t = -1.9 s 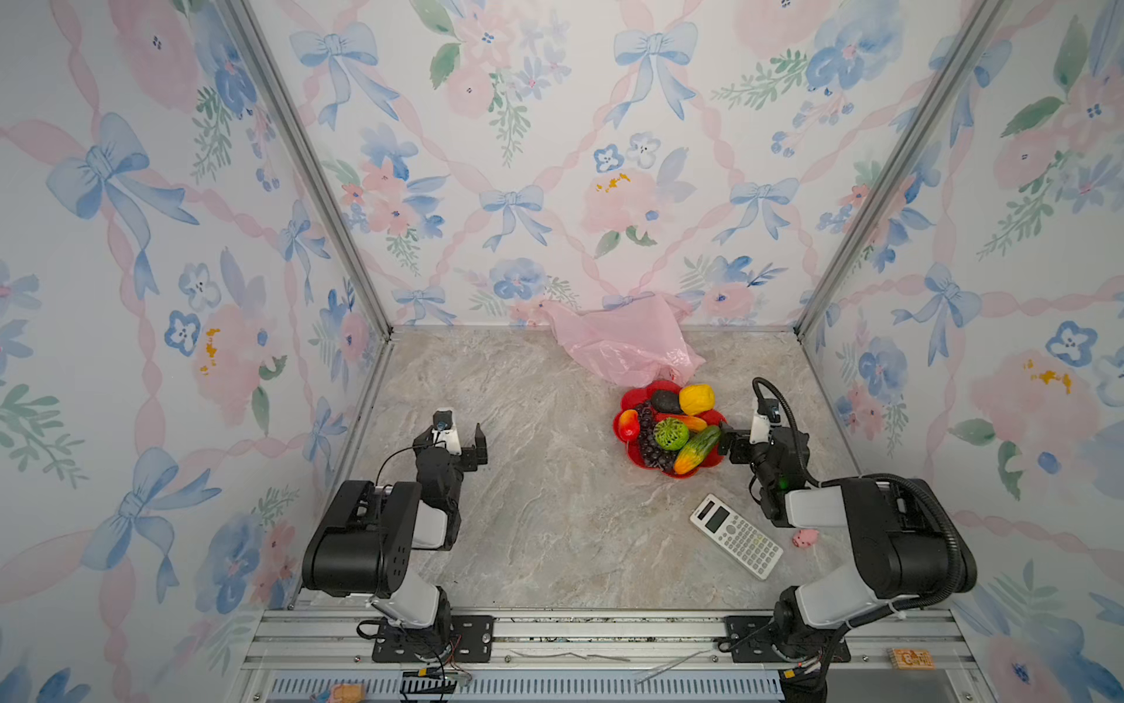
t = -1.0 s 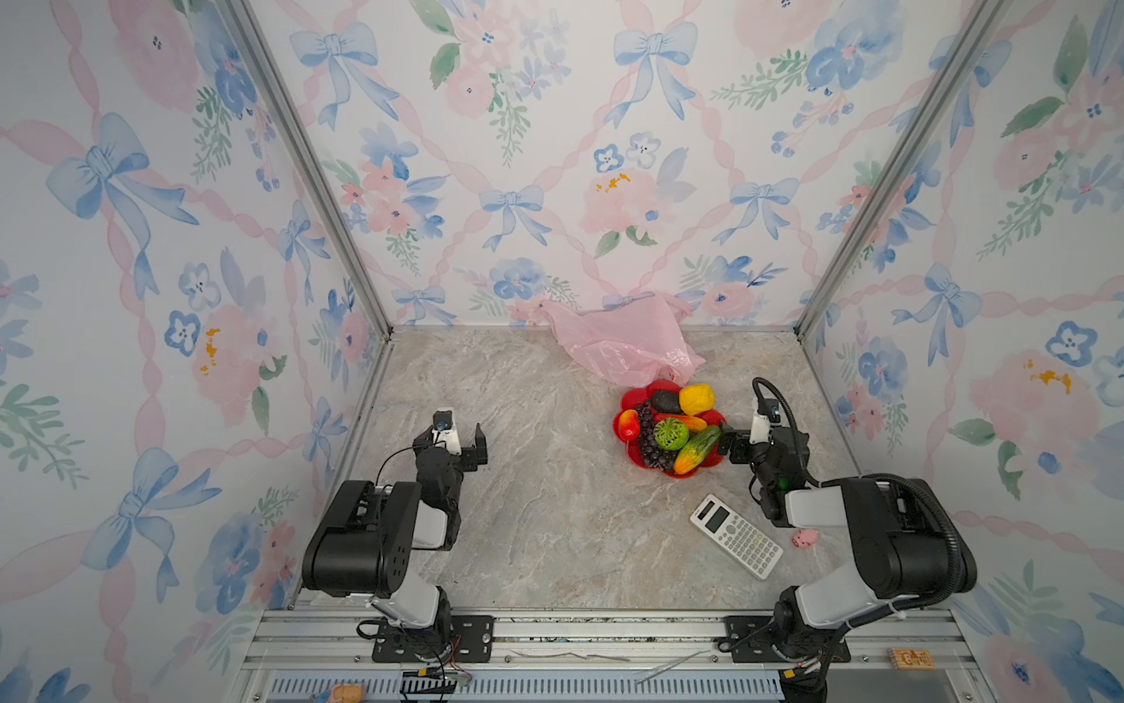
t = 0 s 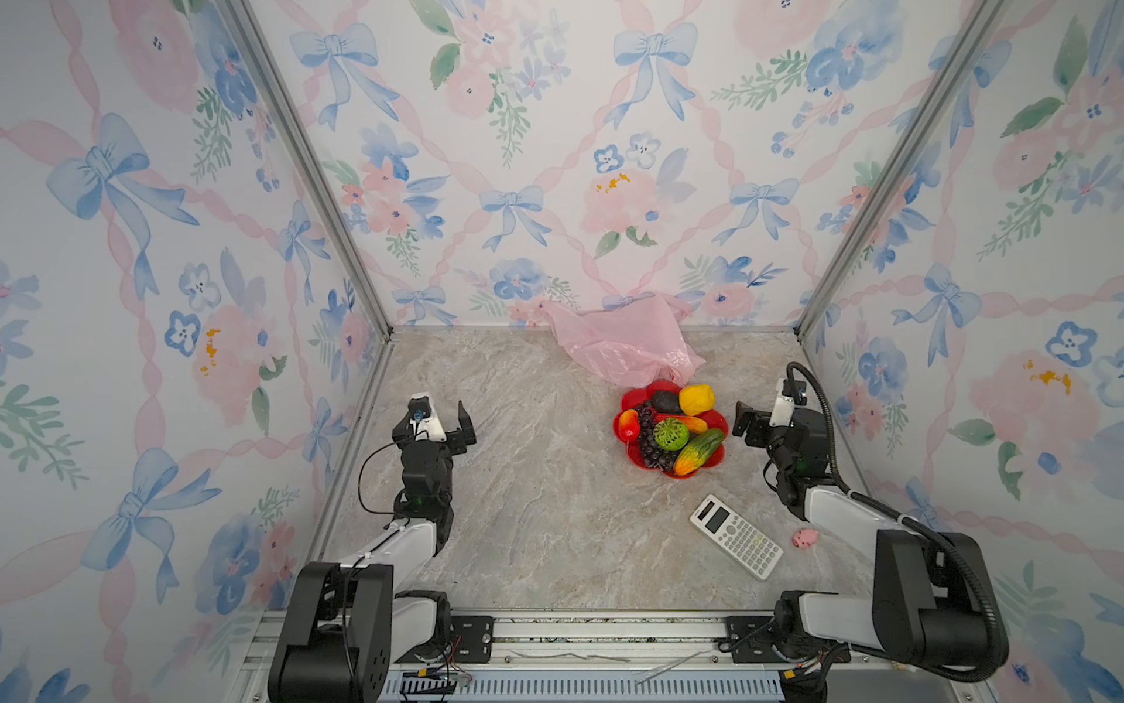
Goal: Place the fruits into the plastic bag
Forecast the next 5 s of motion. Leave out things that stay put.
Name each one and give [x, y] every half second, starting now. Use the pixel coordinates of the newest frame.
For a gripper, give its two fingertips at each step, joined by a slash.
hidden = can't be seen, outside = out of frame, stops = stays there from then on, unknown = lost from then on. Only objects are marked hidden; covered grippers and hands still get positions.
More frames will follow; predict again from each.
pink plastic bag: [627, 339] [627, 339] [627, 339] [627, 339] [627, 339] [626, 339] [622, 339] [632, 331] [623, 303] [610, 270] [583, 257]
robot's left gripper: [415, 410]/[461, 403] [410, 373]/[456, 356] [495, 381]/[527, 361] [570, 409]/[599, 391] [588, 406]/[616, 388] [581, 405]/[608, 386] [563, 413]/[589, 392] [539, 414]/[566, 393] [526, 429]/[553, 408] [517, 431]/[545, 411] [482, 454]/[506, 426]
robot's right gripper: [739, 404]/[781, 410] [789, 349]/[823, 376] [758, 356]/[781, 389] [721, 374]/[741, 407] [707, 363]/[726, 393] [688, 350]/[706, 377] [677, 358]/[681, 367] [686, 338]/[687, 339] [728, 251]/[728, 252] [722, 160]/[722, 162] [611, 199]/[611, 200]

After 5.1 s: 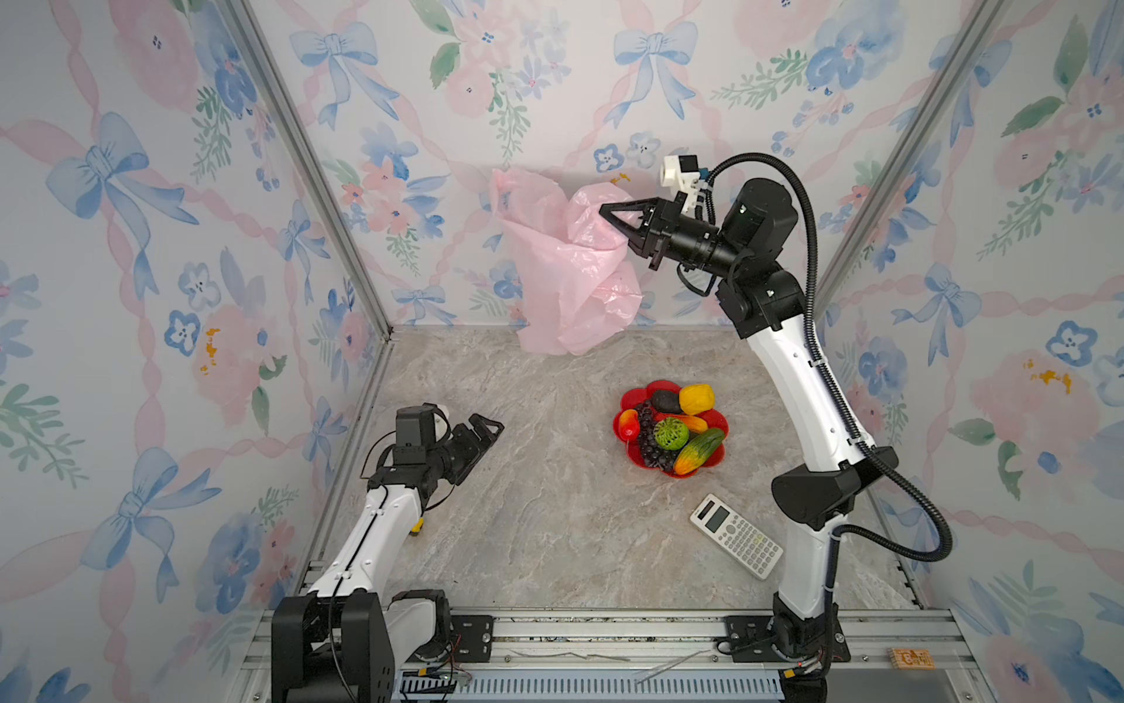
pink plastic bag: [573, 265] [543, 418] [557, 446] [558, 448] [559, 448] [557, 451] [555, 434] [557, 408] [553, 403] [568, 402] [582, 405]
robot's left gripper: [479, 456]/[503, 427] [462, 458]/[486, 425] [457, 489]/[479, 451] [443, 500]/[473, 465] [455, 510]/[479, 480] [464, 493]/[470, 484] [454, 429]/[455, 428] [478, 394]/[479, 394] [475, 365]/[477, 365] [522, 336]/[523, 336] [548, 344]/[550, 344]
robot's right gripper: [603, 209]/[603, 210] [597, 374]/[598, 375] [612, 402]/[613, 403] [617, 401]/[618, 402] [615, 402]/[616, 403] [611, 407]/[612, 408] [603, 415]/[617, 426] [627, 346]/[665, 355] [706, 359]/[750, 377] [641, 319]/[675, 339] [621, 318]/[659, 340]

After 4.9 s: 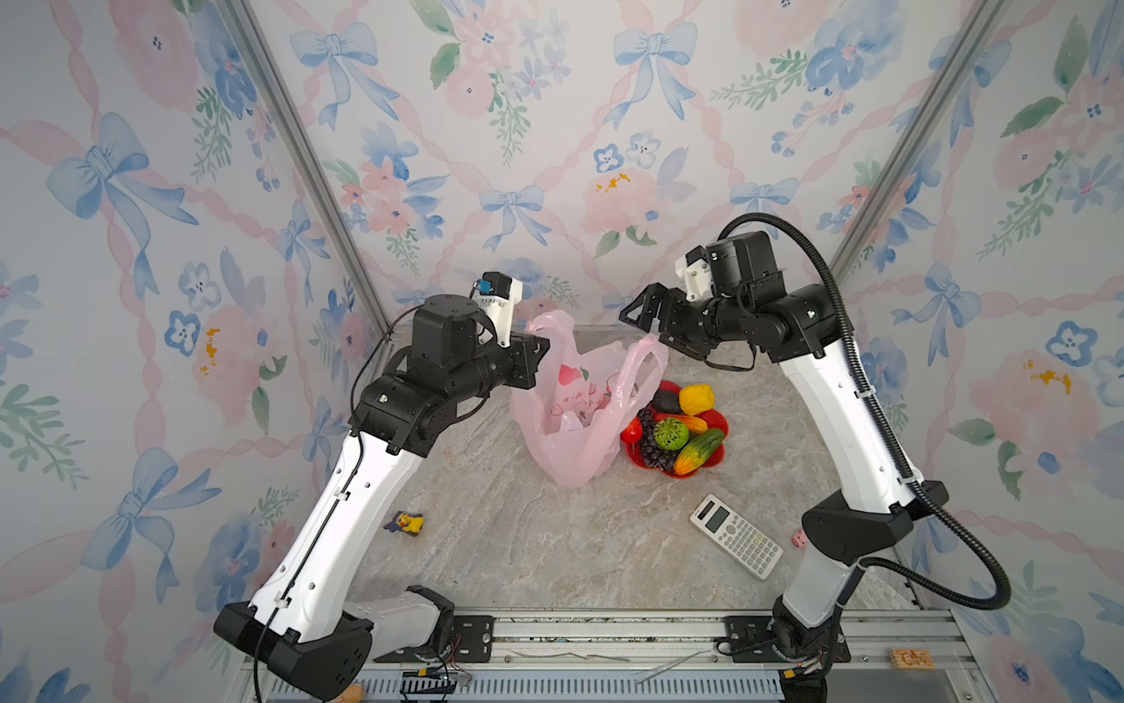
pink plastic bag: [581, 402] [588, 421] [595, 439] [595, 441] [591, 437] [583, 432] [581, 409] [571, 293] [557, 291] [541, 394] [546, 376]
robot's left gripper: [548, 344]/[549, 344] [550, 344]/[551, 344] [555, 342]/[556, 342] [557, 343]/[558, 343] [552, 344]/[554, 344] [519, 337]/[538, 339] [519, 337]/[520, 337] [497, 261]/[498, 261] [464, 333]/[466, 333] [475, 404]/[476, 403] [479, 380]/[480, 380]
robot's right gripper: [621, 316]/[659, 337] [635, 342]/[678, 364] [691, 438]/[728, 477] [660, 465]/[696, 506] [667, 486]/[673, 492] [670, 473]/[671, 475] [675, 467]/[676, 468] [619, 266]/[619, 267] [633, 293]/[634, 293] [612, 395]/[613, 395] [615, 363]/[616, 363]

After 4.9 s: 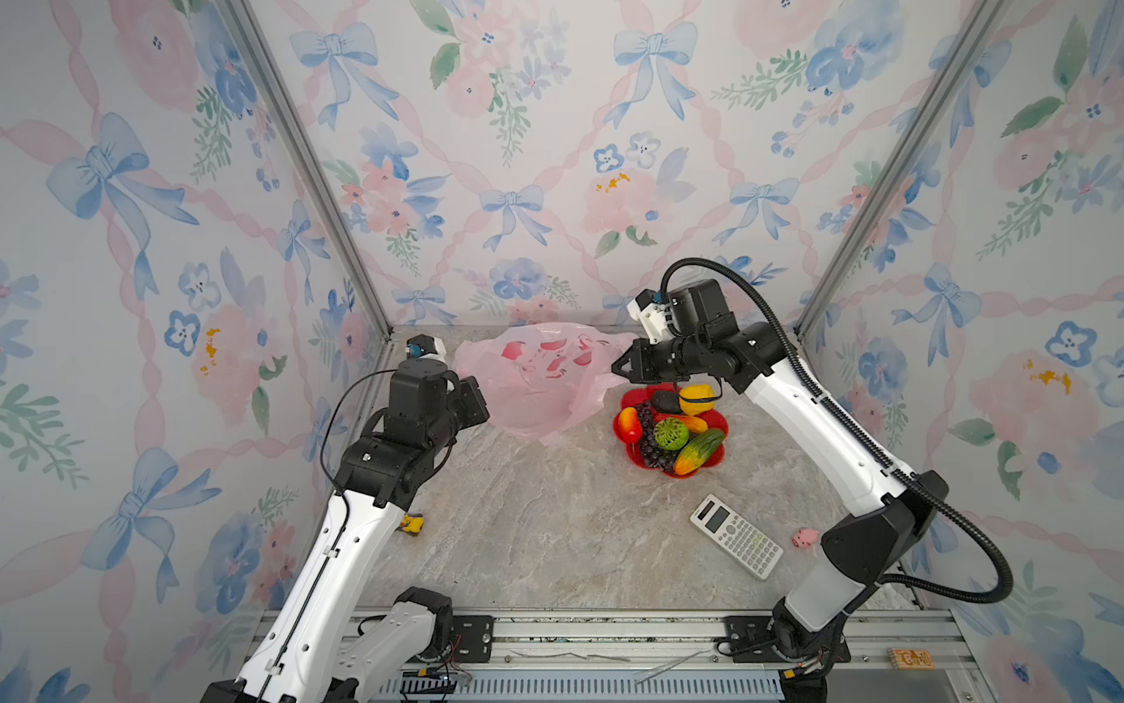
pink plastic bag: [541, 374] [580, 377] [589, 281] [579, 266] [548, 341] [546, 324] [575, 201] [545, 261] [526, 370] [532, 366] [527, 374]
robot's left gripper: [475, 388]/[477, 388] [497, 360]/[498, 359] [516, 295]/[518, 294] [501, 219]/[503, 218] [465, 445]/[466, 445] [464, 394]/[465, 393] [455, 203]/[456, 203] [464, 344]/[466, 344] [459, 420]/[461, 419] [464, 394]/[466, 393] [454, 326]/[456, 325]
robot's right gripper: [613, 369]/[614, 369] [633, 347]/[634, 347] [637, 258]/[638, 259] [720, 171]/[721, 171] [616, 438]/[617, 438] [609, 372]/[611, 372] [638, 209]/[639, 209] [609, 330]/[610, 329] [601, 382]/[602, 382] [592, 362]/[593, 362] [593, 301]/[594, 300]

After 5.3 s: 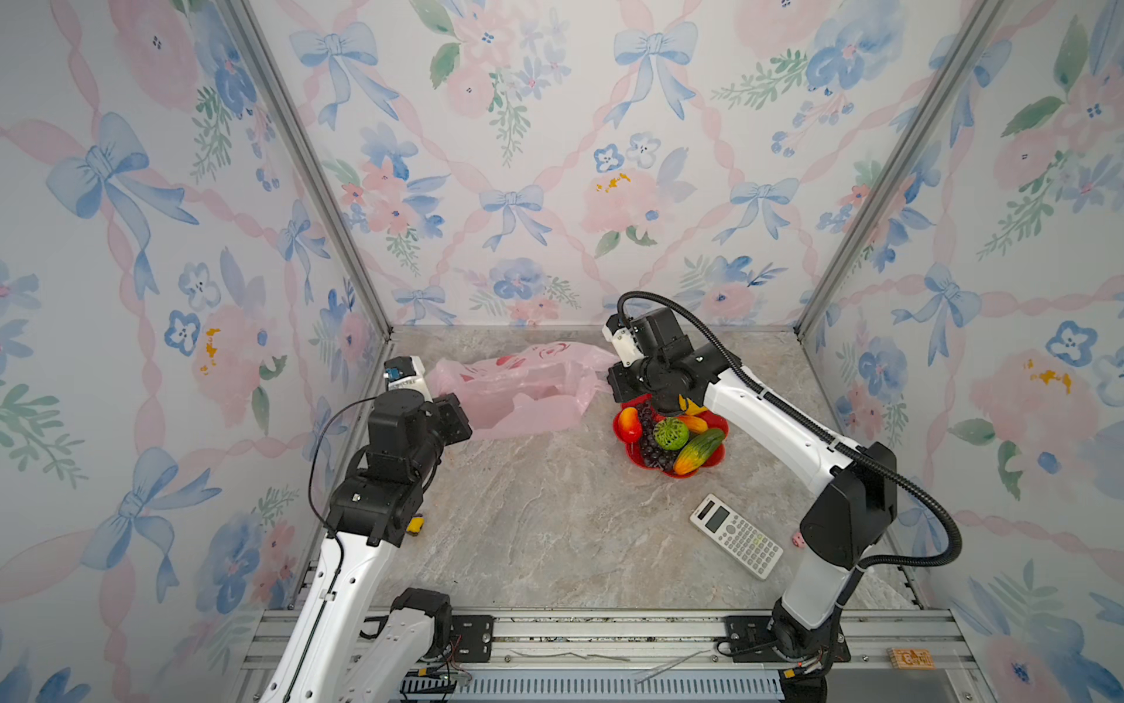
pink plastic bag: [523, 387] [522, 385] [525, 374] [525, 373] [530, 373] [534, 369] [534, 365] [534, 369] [531, 379] stops
robot's left gripper: [455, 397]/[456, 397] [486, 454]/[487, 454] [472, 449]/[498, 438] [464, 415]/[504, 401] [488, 429]/[530, 429] [517, 465]/[554, 472] [509, 470]/[545, 478] [515, 469]/[539, 476] [510, 425]/[511, 425] [480, 385]/[481, 385] [502, 209]/[503, 209]
robot's right gripper: [609, 379]/[610, 378] [617, 375]/[618, 375] [608, 363]/[609, 363] [596, 370]/[598, 370] [594, 346]/[595, 345] [590, 353]/[591, 353] [589, 353]/[591, 353] [593, 357]/[594, 357] [608, 352]/[610, 352] [631, 345]/[632, 345] [599, 218]/[600, 218]

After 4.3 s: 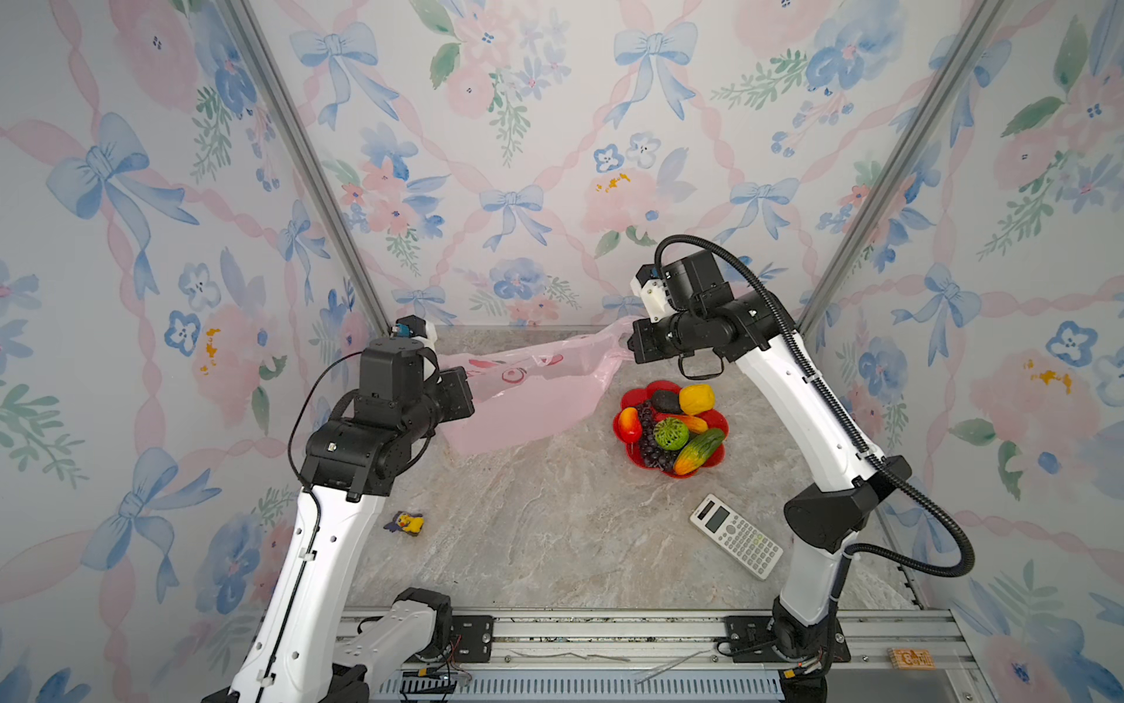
pink plastic bag: [529, 385] [527, 378] [525, 372] [523, 366] [527, 372] [553, 369] stops
robot's left gripper: [465, 381]/[467, 381] [496, 281]/[497, 281] [503, 268]/[505, 267] [488, 424]/[489, 423] [511, 431]/[512, 430] [541, 433]/[543, 433] stops
robot's right gripper: [630, 345]/[631, 344] [594, 269]/[595, 269] [627, 226]/[629, 226] [616, 390]/[618, 389] [621, 374]/[626, 374] [631, 357]/[669, 356] [644, 367]/[682, 370] [680, 426]/[726, 422] [653, 452]/[694, 438] [649, 446]/[690, 431] [657, 443]/[690, 433]

